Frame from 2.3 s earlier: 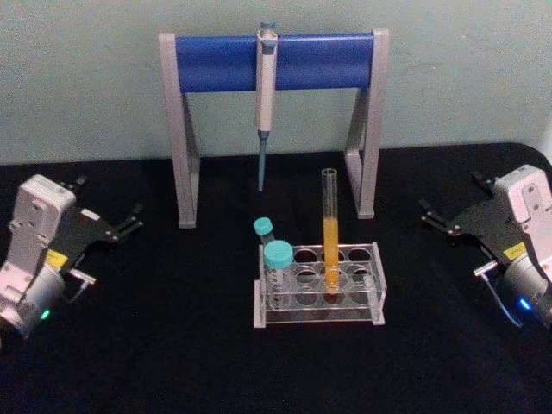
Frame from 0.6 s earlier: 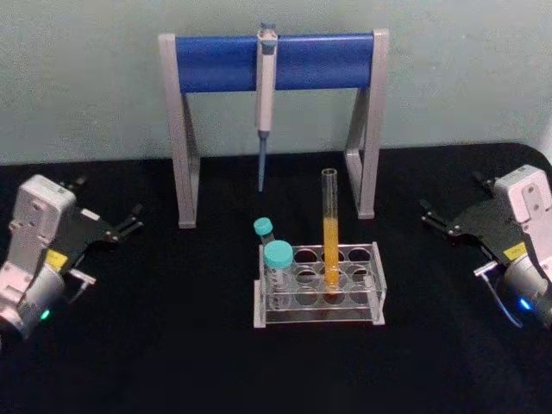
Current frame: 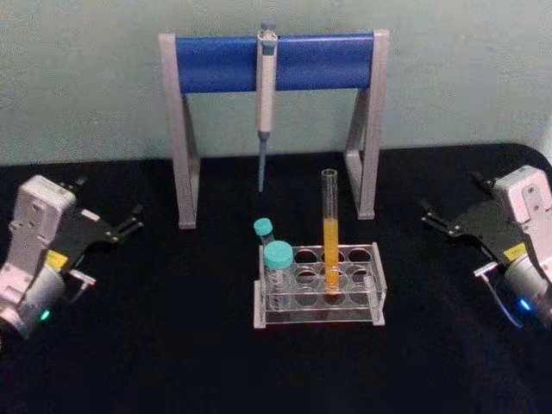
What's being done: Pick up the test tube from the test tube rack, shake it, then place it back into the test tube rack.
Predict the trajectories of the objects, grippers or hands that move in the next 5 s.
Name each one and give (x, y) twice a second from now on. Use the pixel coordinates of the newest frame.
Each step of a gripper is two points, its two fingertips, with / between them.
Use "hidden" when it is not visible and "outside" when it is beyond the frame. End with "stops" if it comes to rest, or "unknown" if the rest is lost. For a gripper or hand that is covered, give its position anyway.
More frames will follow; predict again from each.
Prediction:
robot's right gripper: (429, 210)/(477, 183) (424, 215)/(472, 187) (418, 225)/(465, 198) (393, 234)/(439, 206) (363, 239)/(406, 210) (339, 246)/(379, 218) (323, 249)/(362, 223) (312, 247)/(350, 221) (306, 244)/(344, 218) (305, 243)/(343, 217) (312, 238)/(337, 221)

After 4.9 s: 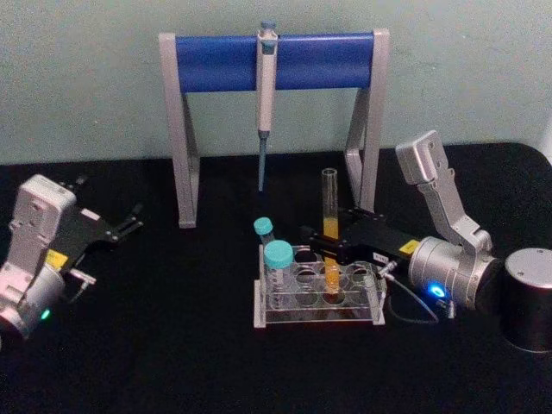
glass test tube with orange liquid: (330, 232) (330, 232) (330, 235) (331, 234) (335, 225) (339, 216) (341, 201) (349, 193) (352, 197) (351, 198) (343, 199)
robot's right gripper: (309, 240)/(339, 219) (320, 233)/(331, 226) (321, 233)/(330, 227) (318, 236)/(327, 229) (325, 227)/(334, 220) (328, 214)/(338, 207) (329, 198)/(339, 191) (339, 198)/(349, 190) (338, 202)/(347, 193) (339, 201)/(348, 192) (333, 202)/(342, 193)

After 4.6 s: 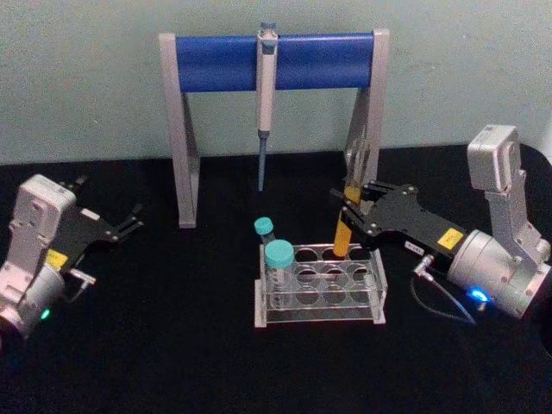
glass test tube with orange liquid: (351, 198) (342, 199) (324, 185) (349, 172) (362, 176) (344, 200) (327, 196) (327, 175) (345, 178) (327, 202) (322, 179)
robot's right gripper: (339, 201)/(348, 192) (329, 202)/(338, 194) (312, 186)/(321, 178) (336, 162)/(345, 155) (355, 174)/(365, 166) (329, 202)/(338, 193) (304, 198)/(313, 189) (316, 172)/(325, 164) (339, 185)/(348, 177) (314, 212)/(323, 203) (308, 180)/(316, 172)

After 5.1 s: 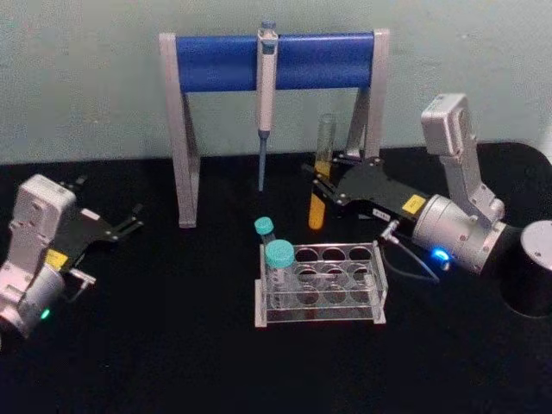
glass test tube with orange liquid: (322, 172) (352, 171) (345, 190) (341, 197) (338, 196) (339, 196) (354, 190) (367, 194) (370, 199) (371, 204) (370, 210)
robot's right gripper: (310, 175)/(319, 167) (340, 174)/(349, 166) (344, 199)/(353, 190) (324, 194)/(333, 185) (325, 195)/(334, 186) (326, 195)/(335, 185) (342, 191)/(351, 182) (355, 197)/(363, 188) (358, 202)/(366, 193) (358, 207)/(367, 198) (358, 214)/(366, 205)

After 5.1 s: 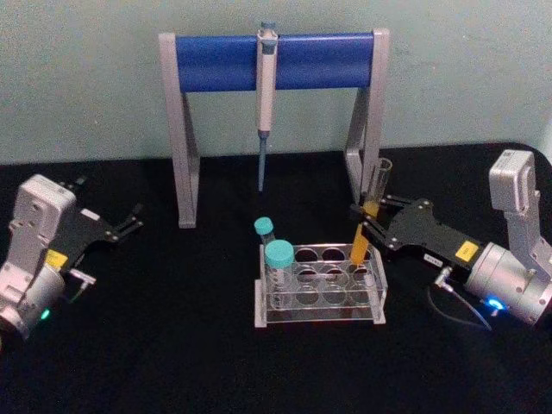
glass test tube with orange liquid: (370, 211) (369, 218) (368, 226) (367, 234) (366, 241) (366, 241) (367, 241) (367, 235) (354, 232) stops
robot's right gripper: (358, 215)/(366, 207) (357, 222)/(365, 213) (356, 229)/(364, 221) (356, 236)/(363, 228) (354, 240)/(362, 231) (355, 240)/(363, 232) (355, 240)/(363, 232) (350, 245)/(366, 227) (343, 253)/(373, 219) (342, 254)/(375, 218) (353, 242)/(387, 207)

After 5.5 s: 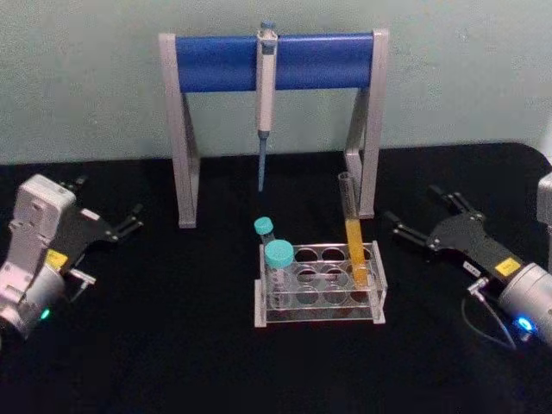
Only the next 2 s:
robot's right gripper: (392, 224)/(435, 199) (396, 209)/(443, 192) (395, 203)/(442, 187) stops

